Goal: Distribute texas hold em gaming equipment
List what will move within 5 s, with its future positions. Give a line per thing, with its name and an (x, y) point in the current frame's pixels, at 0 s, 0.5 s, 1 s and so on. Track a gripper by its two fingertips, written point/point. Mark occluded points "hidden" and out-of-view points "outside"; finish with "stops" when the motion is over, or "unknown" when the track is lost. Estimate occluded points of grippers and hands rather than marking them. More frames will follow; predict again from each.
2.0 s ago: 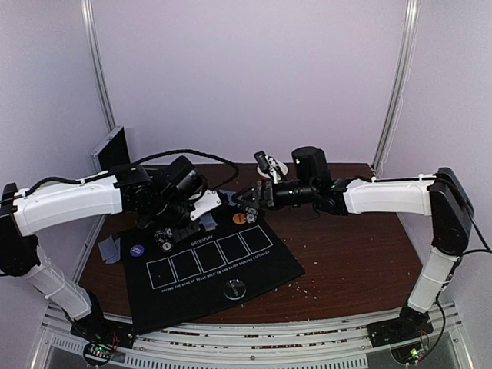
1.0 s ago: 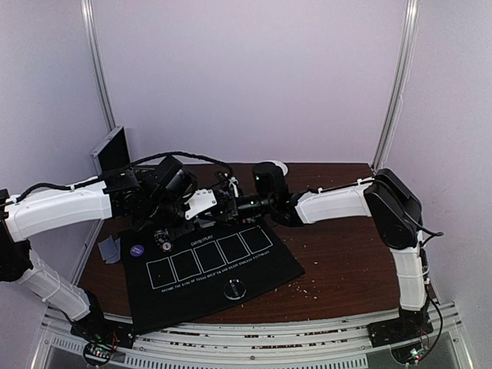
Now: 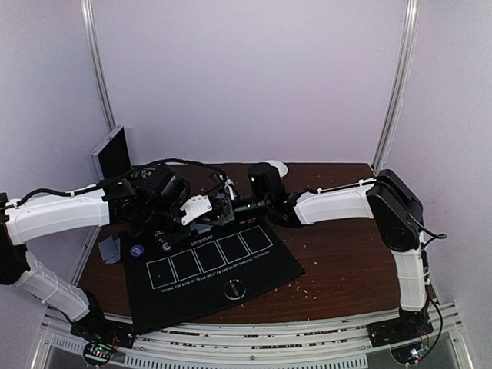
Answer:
deck of blue-backed playing cards: (199, 225) (198, 226) (198, 227) (198, 226) (192, 221) (171, 204) (154, 190) stops
three of diamonds card: hidden hidden (201, 225) (206, 222) (220, 202) (238, 191) hidden hidden (162, 274) stops
robot's left gripper: (190, 218)/(198, 237) (190, 221)/(197, 238) (189, 223)/(196, 240) (187, 223)/(194, 240) (183, 220)/(192, 236) (157, 209)/(170, 220) (140, 199)/(153, 207) (139, 193)/(154, 201) stops
robot's right gripper: (197, 222)/(198, 222) (200, 222)/(204, 222) (204, 222)/(209, 221) (209, 220)/(209, 220) (223, 199)/(223, 199) (240, 194)/(240, 193) (180, 270)/(180, 270) (161, 257)/(161, 257) (164, 279)/(164, 279) stops

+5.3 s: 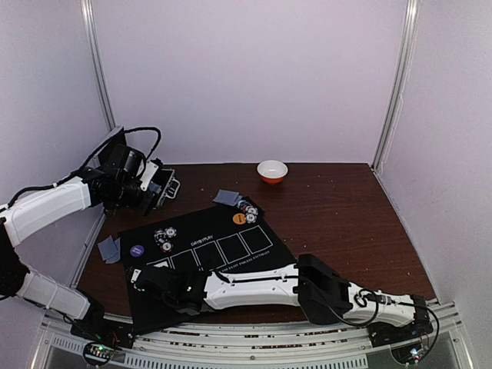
deck of blue-backed playing cards: (153, 187) (153, 187) (155, 188) (178, 204) (198, 220) (200, 224) (199, 224) (199, 224) (195, 220) (174, 204) (151, 188)
ten of diamonds card: hidden hidden hidden hidden hidden hidden hidden (202, 222) (213, 212) (234, 196) hidden
robot's left gripper: (142, 194)/(155, 203) (142, 194)/(156, 203) (143, 195)/(156, 204) (155, 198)/(168, 209) (192, 216)/(198, 234) (194, 219)/(200, 237) (193, 220)/(198, 236) (192, 219)/(197, 235) (190, 218)/(196, 235) (162, 204)/(172, 216) (138, 194)/(151, 202)
robot's right gripper: (161, 280)/(161, 278) (152, 288)/(157, 276) (146, 291)/(153, 271) (213, 220)/(233, 204) (226, 189)/(240, 189) (197, 215)/(209, 218) (197, 221)/(208, 221) (205, 217)/(212, 216) (213, 214)/(214, 214) (252, 182)/(252, 182) (199, 242)/(199, 242)

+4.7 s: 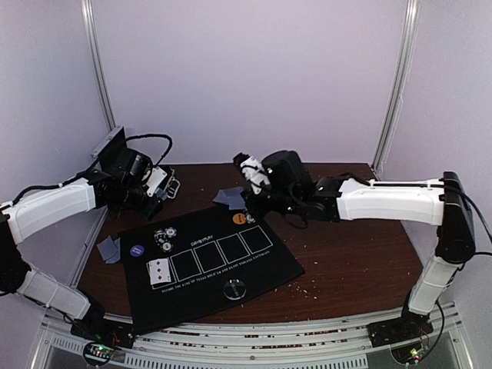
deck of blue-backed playing cards: (160, 194) (151, 188) (151, 188) (151, 188) (151, 188) (151, 188) (155, 189) (191, 211) (193, 214) (194, 217) (194, 220)
ten of diamonds card: (237, 198) hidden hidden hidden hidden hidden (188, 264) stops
robot's left gripper: (149, 199)/(161, 209) (138, 195)/(151, 202) (139, 194)/(152, 202) (139, 195)/(152, 202) (140, 195)/(153, 202) (140, 195)/(153, 203) (144, 196)/(157, 204) (186, 211)/(194, 225) (188, 218)/(195, 233) stops
robot's right gripper: (242, 196)/(242, 196) (191, 248)/(191, 248) (192, 274)/(192, 274) (187, 276)/(187, 276) (187, 273)/(187, 271) (188, 281)/(186, 268) (188, 234)/(205, 204) (215, 191)/(230, 189) (198, 210)/(209, 213) (197, 205)/(205, 208) (188, 215)/(198, 216)

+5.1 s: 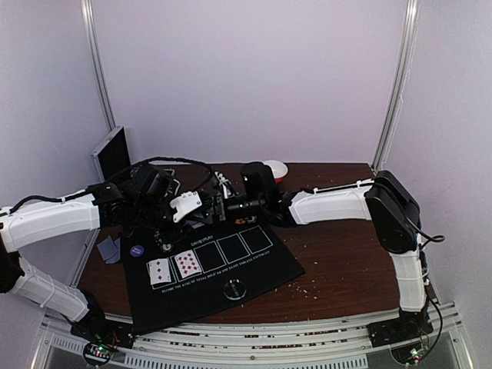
deck of blue-backed playing cards: (194, 220) (194, 221) (194, 221) (193, 220) (193, 221) (193, 220) (192, 219) (190, 217) (180, 206) (170, 195) (168, 193)
two of diamonds card: hidden hidden hidden hidden hidden (197, 217) (211, 206) (224, 199) (220, 225) (216, 252) (211, 257)
robot's left gripper: (188, 217)/(194, 232) (187, 218)/(193, 233) (186, 218)/(193, 233) (186, 218)/(193, 232) (186, 218)/(192, 233) (186, 217)/(192, 232) (186, 217)/(192, 231) (181, 215)/(188, 229) (159, 202)/(169, 212) (157, 198)/(168, 207) (158, 198)/(168, 208)
robot's right gripper: (187, 216)/(197, 217) (195, 215)/(202, 214) (200, 215)/(203, 214) (191, 214)/(200, 213) (194, 216)/(200, 215) (199, 213)/(202, 213) (204, 210)/(204, 210) (236, 190)/(236, 190) (235, 199)/(235, 199) (217, 252)/(217, 252) (212, 262)/(212, 262)

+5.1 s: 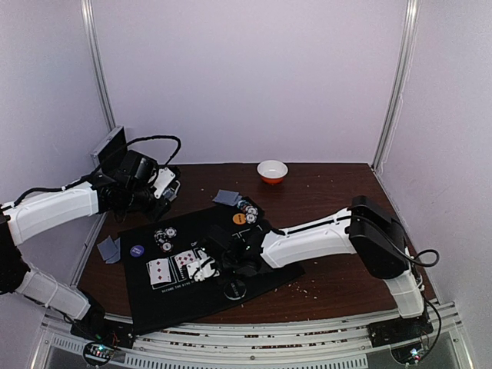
deck of blue-backed playing cards: (168, 193) (168, 193) (169, 194) (173, 198) (179, 204) (195, 221) (194, 222) (194, 222) (194, 223) (193, 222) (188, 218)
blue-backed playing card: hidden hidden hidden hidden hidden hidden hidden hidden (195, 221) (197, 218) (213, 202)
robot's left gripper: (158, 198)/(169, 208) (158, 198)/(169, 208) (158, 198)/(169, 208) (159, 199)/(170, 208) (179, 211)/(187, 223) (192, 221)/(197, 236) (190, 220)/(196, 234) (188, 220)/(194, 234) (189, 221)/(194, 235) (188, 221)/(193, 234) (181, 219)/(188, 232)
robot's right gripper: (213, 263)/(213, 263) (213, 264)/(213, 264) (212, 266)/(212, 264) (211, 269)/(210, 252) (224, 180)/(240, 173) (205, 202)/(215, 205) (194, 209)/(204, 211) (194, 218)/(203, 217) (200, 217)/(206, 216) (205, 215)/(206, 214) (224, 197)/(224, 197)

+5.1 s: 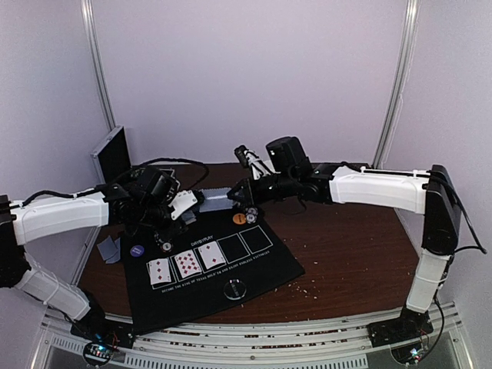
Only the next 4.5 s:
deck of blue-backed playing cards: (188, 217) (176, 204) stops
blue-backed playing card: (216, 199) (243, 231) (240, 237) (237, 244) (235, 244) (235, 244) (235, 244) (235, 245) stops
robot's left gripper: (178, 217)/(185, 229) (165, 206)/(174, 216) stops
robot's right gripper: (230, 195)/(230, 195) (256, 235)/(256, 235) (251, 246)/(251, 246) (248, 251)/(249, 253) (242, 253)/(244, 255) (256, 246)/(266, 253) (237, 224)/(248, 226) (239, 241)/(242, 241) (239, 244)/(239, 244) (238, 244)/(238, 244)

